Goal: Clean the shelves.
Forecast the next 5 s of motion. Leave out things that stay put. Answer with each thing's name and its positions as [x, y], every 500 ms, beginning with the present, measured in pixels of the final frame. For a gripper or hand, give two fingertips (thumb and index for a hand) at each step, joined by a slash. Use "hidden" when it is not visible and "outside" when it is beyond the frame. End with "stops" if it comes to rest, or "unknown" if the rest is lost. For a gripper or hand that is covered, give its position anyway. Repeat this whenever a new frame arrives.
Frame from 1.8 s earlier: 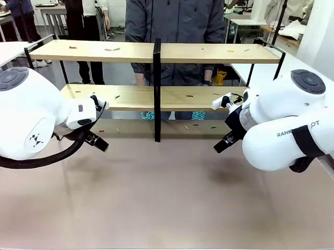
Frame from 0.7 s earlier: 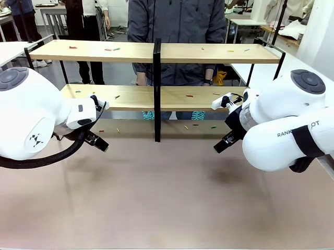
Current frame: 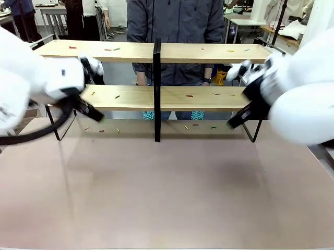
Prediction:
turquoise microfiber duster: [197, 115] [198, 115] [183, 80] [168, 45] [173, 28] [182, 15] [192, 3] [203, 3] [208, 8] [209, 17] [208, 9]
hand on the right: [199, 99]/[202, 105] [199, 98]/[202, 104] [196, 69]/[195, 76] [192, 39]/[187, 47] [192, 24]/[189, 29] [192, 13]/[193, 15] [192, 1]/[196, 0] [194, 6]/[202, 2] [196, 13]/[206, 8] [198, 21]/[207, 17] [193, 15]/[205, 11]
robot's left gripper: [102, 118]/[83, 103] [82, 85]/[61, 63] [79, 58]/[51, 44] [93, 49]/[63, 47] [98, 56]/[66, 51] stops
robot's right gripper: [249, 108]/[230, 120] [322, 48]/[296, 65] [308, 49]/[280, 61] [302, 47]/[272, 58] [300, 50]/[270, 60] [299, 50]/[269, 61] [303, 44]/[271, 54] [305, 43]/[270, 50] [284, 46]/[248, 45] [273, 35]/[234, 31] [273, 35]/[235, 31]

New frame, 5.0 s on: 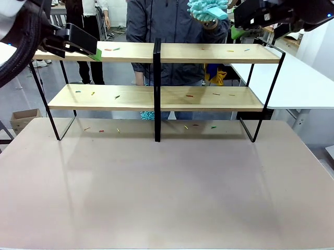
turquoise microfiber duster: [208, 9] [208, 8] [209, 9] [208, 9] [209, 10] [211, 10] [212, 10] [213, 10] [214, 10] [215, 10] [227, 11]
turquoise microfiber duster: [148, 115] [148, 115] [148, 115] [148, 115] [148, 115] [148, 115] [149, 115] [149, 115] [150, 115] [152, 115] [157, 115]
hand on the left: [145, 99]/[141, 104] [145, 99]/[141, 104] [145, 99]/[141, 104] [145, 99]/[141, 104] [145, 99]/[142, 104] [145, 99]/[142, 104] [146, 99]/[142, 104] [146, 99]/[143, 104] [146, 99]/[143, 104] [149, 99]/[146, 104] [154, 98]/[151, 104]
hand on the right: [193, 15]/[205, 11] [193, 14]/[205, 10] [194, 15]/[205, 11] [194, 15]/[205, 11] [196, 16]/[206, 12] [199, 16]/[208, 12] [200, 16]/[209, 12] [200, 16]/[210, 12] [201, 16]/[211, 12] [197, 29]/[202, 31] [203, 74]/[206, 80]
robot's right gripper: [273, 35]/[235, 31] [275, 42]/[237, 38] [276, 45]/[238, 42] [272, 40]/[249, 18] [262, 33]/[249, 1] [213, 25]/outside [215, 22]/outside [216, 18]/[213, 4] [217, 15]/[216, 10] [216, 18]/[215, 14] [226, 19]/[225, 15]

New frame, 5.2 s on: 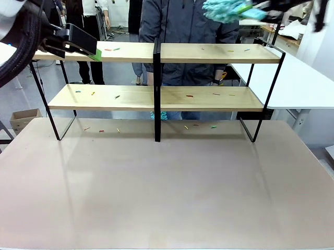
turquoise microfiber duster: [233, 10] [309, 14] [326, 37] [324, 37] [324, 37] [324, 37] [321, 89] [318, 141] [302, 171] [269, 168] [236, 165]
turquoise microfiber duster: [159, 115] [155, 116] [155, 116] [158, 115] [182, 91] [171, 69] [151, 51] [130, 33] [108, 26] [84, 37] [60, 47]
pink paper scrap: [108, 50] [108, 50] [108, 50] [108, 50] [108, 50] [108, 50] [108, 50] [108, 50] [105, 67] [97, 108] [88, 149]
mint green paper scrap: [116, 49] [116, 49] [116, 49] [116, 49] [116, 49] [116, 49] [116, 49] [116, 49] [112, 64] [102, 100] [91, 137]
hand on the left: [156, 98]/[153, 104] [151, 112]/[147, 118] [151, 115]/[147, 121] [153, 109]/[151, 117] [168, 82]/[165, 91] [156, 59]/[152, 66] [139, 39]/[134, 45] [123, 19]/[116, 24] [103, 8]/[96, 12] [79, 11]/[72, 15] [55, 15]/[49, 17]
hand on the right: [210, 99]/[212, 105] [202, 109]/[201, 115] [198, 114]/[200, 120] [197, 107]/[194, 114] [191, 81]/[188, 89] [188, 73]/[184, 81] [193, 83]/[191, 90] [197, 93]/[198, 100] [200, 99]/[202, 105] stops
robot's right gripper: [241, 17]/[240, 13] outside outside outside outside outside outside outside outside [286, 173]/[284, 175] [257, 184]/[255, 186]

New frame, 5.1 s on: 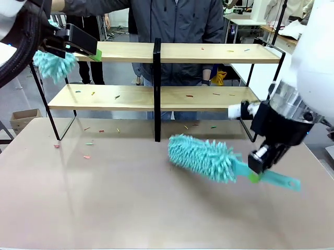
turquoise microfiber duster: [230, 164] [217, 145] [206, 148] [200, 145] [205, 147] [235, 140] [241, 136] [221, 139] [254, 151] [313, 155] [320, 111]
turquoise microfiber duster: [55, 49] [101, 43] [149, 79] [149, 114] [148, 116] hidden [149, 112] [144, 83] [134, 68] [119, 74] [88, 74]
yellow paper scrap: [186, 127] hidden hidden hidden hidden hidden hidden hidden hidden hidden [254, 123]
hand on the left: [50, 16]/[44, 18] [95, 29]/[89, 32] [140, 68]/[135, 74] [149, 100]/[146, 105] [145, 109]/[143, 115] [144, 112]/[141, 118] [143, 97]/[140, 104] [132, 57]/[128, 63] [128, 43]/[123, 47] [128, 50]/[122, 53] [103, 49]/[97, 52]
hand on the right: [199, 101]/[201, 107] [205, 100]/[208, 106] [210, 100]/[212, 106] [204, 103]/[206, 109] [201, 111]/[203, 116] [204, 113]/[206, 119] [203, 106]/[205, 112] [205, 101]/[207, 107] stops
robot's right gripper: [255, 177]/[252, 179] [231, 155]/[228, 156] [225, 164]/[222, 164] [214, 164]/[211, 164] [218, 167]/[215, 166] [237, 161]/[234, 160] [245, 151]/[242, 150] [224, 158]/[221, 157] [257, 166]/[255, 165] outside outside

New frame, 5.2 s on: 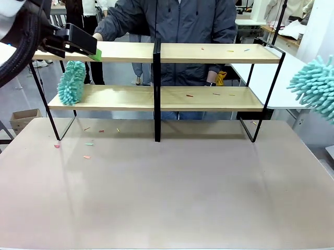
turquoise microfiber duster: [323, 93] [320, 100] [317, 106] [315, 112] [313, 120] [309, 131] [299, 145] [249, 161] [187, 194] [160, 188] [142, 172]
turquoise microfiber duster: [76, 74] [92, 72] [108, 70] [125, 74] hidden hidden [148, 112] [167, 72] [172, 70] [190, 72] [212, 72]
hand on the left: [93, 49]/[87, 52] [101, 54]/[94, 57] [109, 58]/[102, 63] [119, 68]/[113, 74] [131, 95]/[126, 102] [139, 112]/[135, 118] [142, 95]/[139, 101] [153, 57]/[148, 62] [172, 47]/[166, 52] [187, 48]/[181, 53] [200, 50]/[195, 55]
hand on the right: [204, 101]/[206, 107] [202, 100]/[204, 106] [200, 99]/[202, 106] [198, 99]/[200, 106] [197, 108]/[199, 114] [196, 113]/[199, 119] [198, 103]/[200, 110] [202, 99]/[204, 106] [210, 96]/[212, 103] outside outside
robot's right gripper: outside outside outside outside outside outside outside [325, 186]/[326, 190] [219, 213]/[218, 217] [218, 208]/[216, 212] [166, 182]/[163, 185]

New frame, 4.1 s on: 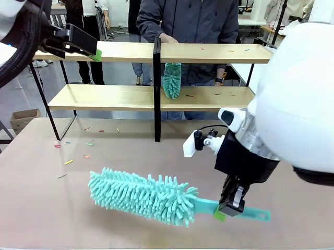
turquoise microfiber duster: [175, 201] [156, 185] [138, 169] [130, 162] [134, 156] [140, 144] [130, 137] [112, 137] [97, 140] [98, 149] [101, 153]
turquoise microfiber duster: [172, 72] [194, 72] [216, 72] [230, 73] [236, 75] [232, 72] hidden hidden hidden hidden hidden
red paper scrap: [57, 146] [57, 146] [57, 146] [57, 146] [57, 146] [57, 146] [57, 146] [57, 146] [57, 146] [57, 146] [60, 161]
pink paper scrap: [87, 157] hidden hidden hidden [87, 157] [87, 157] [87, 157] [87, 157] [87, 157] [87, 162] [88, 170]
mint green paper scrap: [89, 144] hidden hidden hidden hidden [89, 144] [89, 144] [89, 144] hidden hidden [86, 172]
blue paper scrap: [68, 142] [68, 142] [68, 142] [68, 142] [68, 142] [68, 142] [68, 142] [68, 142] [68, 142] hidden [57, 166]
red paper scrap: [189, 96] hidden hidden hidden hidden hidden [262, 138] stops
thin dark red paper scrap: [216, 94] hidden hidden hidden hidden hidden [260, 135] stops
ochre paper scrap: [232, 95] hidden hidden hidden hidden hidden [254, 129] stops
hand on the left: [176, 47]/[170, 52] [190, 49]/[184, 54] [203, 51]/[198, 56] [211, 54]/[207, 60] [218, 61]/[214, 67] [215, 65]/[211, 70] outside outside outside [139, 102]/[136, 108] [144, 94]/[140, 100]
hand on the right: [211, 96]/[213, 102] outside outside outside outside outside outside outside outside [203, 111]/[205, 116] outside
robot's right gripper: [220, 213]/[219, 217] [207, 203]/[205, 207] [162, 178]/[159, 181] [161, 179]/[158, 182] [154, 169]/[151, 172] [154, 161]/[150, 161] [140, 151]/[137, 151] [120, 154]/[117, 154] [109, 160]/[106, 161] [117, 164]/[115, 165] [131, 172]/[129, 173]

